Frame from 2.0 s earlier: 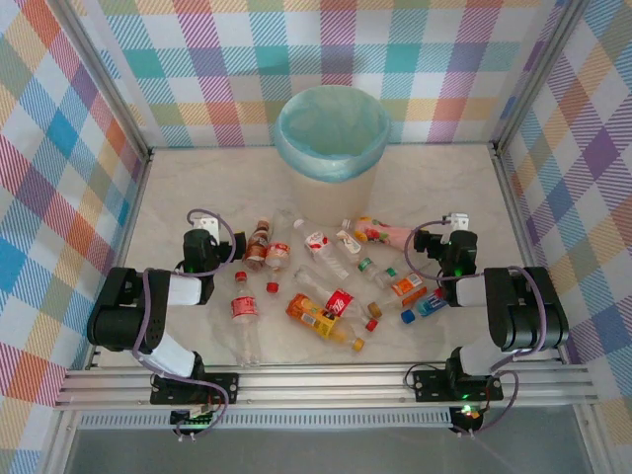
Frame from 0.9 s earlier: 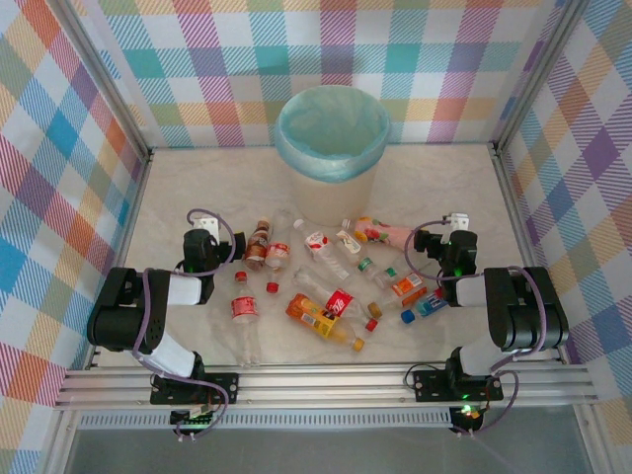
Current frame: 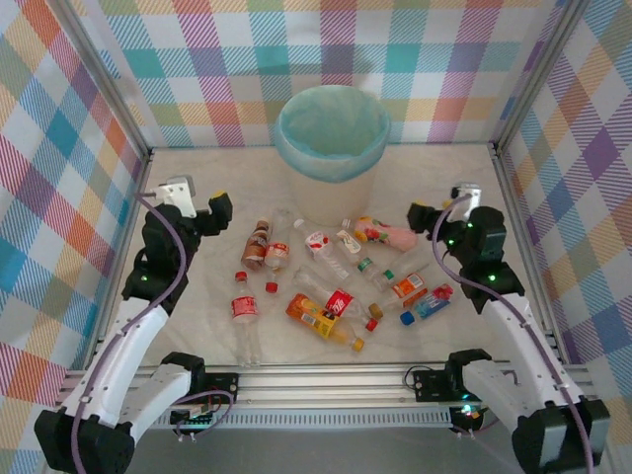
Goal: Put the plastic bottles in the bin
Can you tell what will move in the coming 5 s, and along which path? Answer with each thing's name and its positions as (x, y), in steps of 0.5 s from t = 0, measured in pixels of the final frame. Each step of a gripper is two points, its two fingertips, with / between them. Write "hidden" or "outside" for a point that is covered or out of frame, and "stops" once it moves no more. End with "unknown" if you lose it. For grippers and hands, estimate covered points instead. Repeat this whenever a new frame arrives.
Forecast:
clear bottle with pinkish-red label: (245, 320) (245, 320) (245, 320) (245, 320) (247, 320) (227, 300) (253, 190) (306, 123) (319, 107) (335, 116) (335, 134)
robot's left gripper: (188, 195)/(222, 194) (208, 262)/(234, 256) (223, 273)/(244, 266) (232, 277)/(249, 271) (238, 276)/(246, 274) (214, 248)/(223, 245) (222, 104)/(232, 103) (292, 52)/(303, 52) (281, 15)/(292, 14) (329, 53)/(339, 55) (339, 92)/(348, 94)
robot's right gripper: (416, 203)/(444, 204) (343, 247)/(366, 240) (334, 253)/(356, 245) (333, 251)/(355, 242) (332, 249)/(355, 240) (334, 246)/(358, 237) (334, 196)/(361, 178) (348, 184)/(377, 171) (346, 172)/(375, 161) (345, 171)/(373, 161) (349, 181)/(377, 171)

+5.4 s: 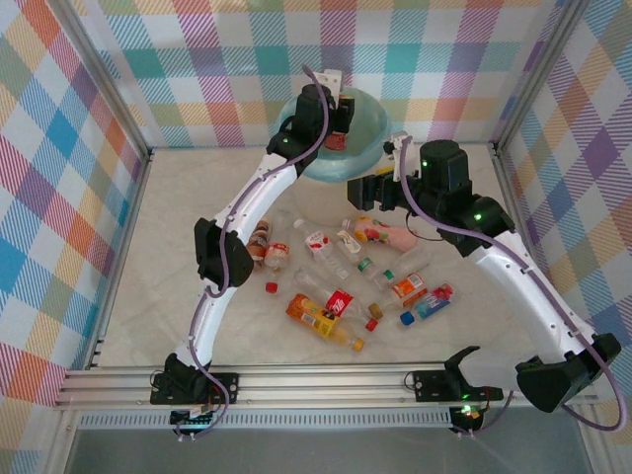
clear bottle with pinkish-red label: (336, 148) (338, 152) (346, 154) (355, 152) (355, 152) (355, 152) (355, 152) (355, 152) (355, 152) (355, 152) hidden
clear bottle with red and gold label: (278, 248) (278, 248) (278, 248) (278, 248) (278, 248) (278, 248) (279, 247) (280, 243) (276, 232) (247, 205) (252, 194)
robot's left gripper: (338, 96)/(350, 99) (333, 86)/(354, 91) (284, 118)/(308, 123) (257, 227)/(278, 232) (236, 263)/(256, 262) (240, 289)/(258, 287) (258, 284)/(275, 283) (269, 279)/(284, 279) (273, 277)/(282, 277) (240, 260)/(250, 261) (241, 250)/(250, 254)
robot's right gripper: (350, 182)/(379, 173) (351, 183)/(380, 172) (349, 235)/(370, 224) (362, 299)/(383, 296) (320, 264)/(336, 263) (319, 280)/(336, 278) (309, 270)/(327, 267) (310, 270)/(328, 267) (311, 270)/(330, 267) (299, 233)/(320, 227) (259, 176)/(284, 167)

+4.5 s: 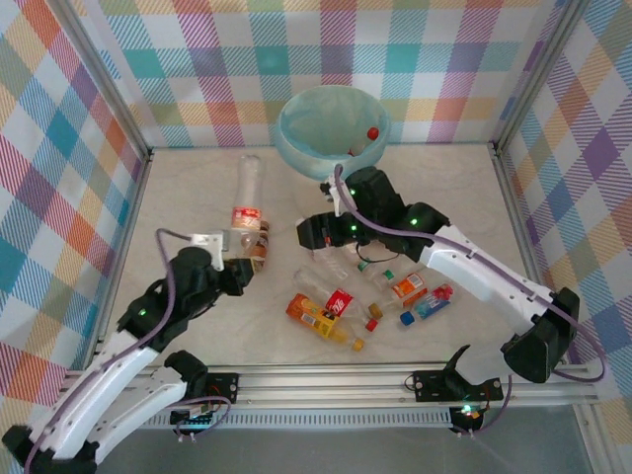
clear bottle with red and gold label: (247, 205) (252, 194) (264, 188) (269, 176) (308, 128) (354, 99) (348, 136) (351, 145) hidden hidden hidden
robot's left gripper: (241, 260)/(251, 261) (240, 250)/(249, 254) (249, 247)/(257, 253) (252, 240)/(260, 245) (228, 226)/(257, 239) (223, 228)/(253, 238) (220, 231)/(251, 241) (221, 231)/(252, 241) (239, 231)/(269, 238) (260, 249)/(288, 248) (284, 300)/(312, 292)
robot's right gripper: (299, 234)/(320, 228) (260, 177)/(285, 167) (251, 174)/(276, 166) (255, 159)/(269, 153) (293, 121)/(312, 109) (347, 72)/(369, 64) (337, 113)/(362, 104) (335, 112)/(360, 103) (341, 93)/(368, 86) (347, 180)/(370, 174) (362, 223)/(384, 219)

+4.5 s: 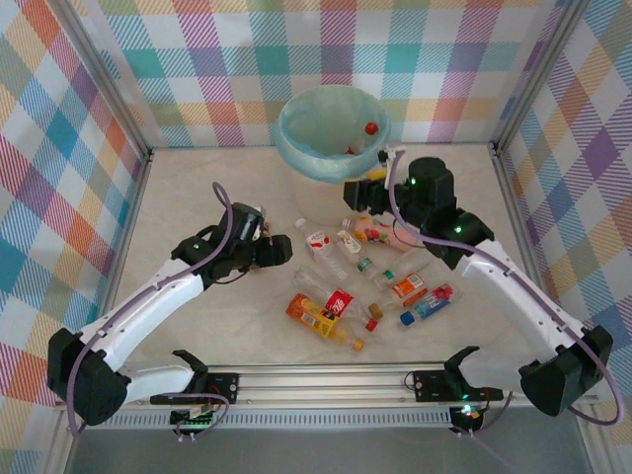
orange juice bottle with yellow cap: (322, 321) (322, 321) (322, 321) (322, 321) (323, 323) (318, 321) (283, 285) (274, 271) (293, 262) (303, 257) (304, 240)
robot's left gripper: (261, 249)/(288, 248) (285, 301)/(312, 293) (293, 324)/(320, 311) (300, 322)/(321, 306) (301, 323)/(316, 308) (299, 320)/(311, 308) (265, 276)/(280, 271) (265, 253)/(278, 265) (300, 245)/(310, 260) (300, 243)/(310, 259) (274, 229)/(297, 261)
robot's right gripper: (347, 181)/(370, 175) (362, 223)/(384, 218) (362, 222)/(384, 217) (360, 230)/(383, 225) (360, 231)/(382, 226) (358, 232)/(381, 228) (340, 235)/(358, 226) (322, 238)/(324, 218) (306, 245)/(313, 225) (303, 249)/(308, 231) (301, 237)/(307, 223)

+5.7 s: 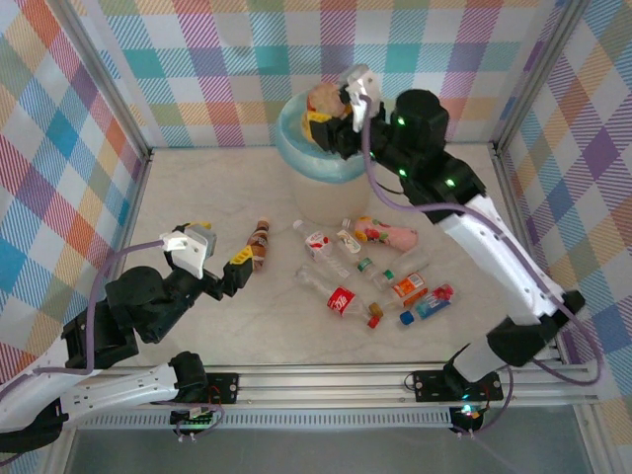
orange juice bottle with yellow cap: (321, 117) (329, 126) (323, 147) (321, 153) stops
robot's left gripper: (211, 225)/(249, 247) (199, 230)/(240, 248) (193, 236)/(234, 252) (198, 236)/(240, 253) (218, 234)/(258, 253) (239, 233)/(278, 253) (244, 233)/(282, 247) (235, 229)/(271, 235) (244, 234)/(276, 237) (288, 284)/(321, 279) (325, 315)/(356, 298)
robot's right gripper: (315, 112)/(336, 96) (318, 117)/(336, 108) (310, 137)/(331, 126) (310, 132)/(333, 120) (318, 106)/(344, 93) (330, 134)/(353, 122) (351, 173)/(373, 160) (349, 212)/(367, 201) (348, 216)/(366, 205) (358, 218)/(380, 208) (364, 224)/(387, 212)

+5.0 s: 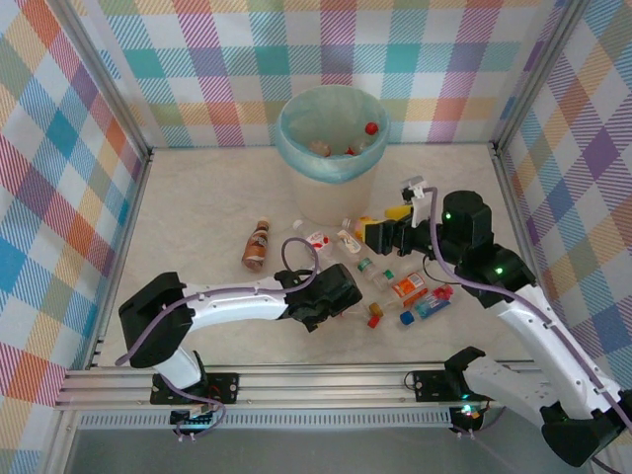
clear Coca-Cola bottle with deep red label: (336, 295) (335, 295) (319, 291) (286, 258) (280, 223) (317, 224) (317, 233) (320, 233) (328, 235) (329, 217) (336, 133)
robot's left gripper: (325, 315)/(356, 298) (337, 317)/(362, 298) (324, 306)/(343, 294) (289, 278)/(313, 274) (270, 238)/(295, 248) (296, 237)/(314, 256) (301, 239)/(316, 261) (305, 241)/(319, 264) (316, 248)/(330, 272) (301, 231)/(326, 267) (237, 213)/(277, 244)
robot's right gripper: (364, 224)/(387, 212) (369, 230)/(392, 217) (366, 231)/(390, 218) (355, 218)/(376, 207) (346, 213)/(363, 198) (346, 210)/(359, 188) (352, 221)/(361, 192) (345, 226)/(351, 196) (330, 228)/(332, 199) (330, 203)/(337, 180) (333, 113)/(355, 93)

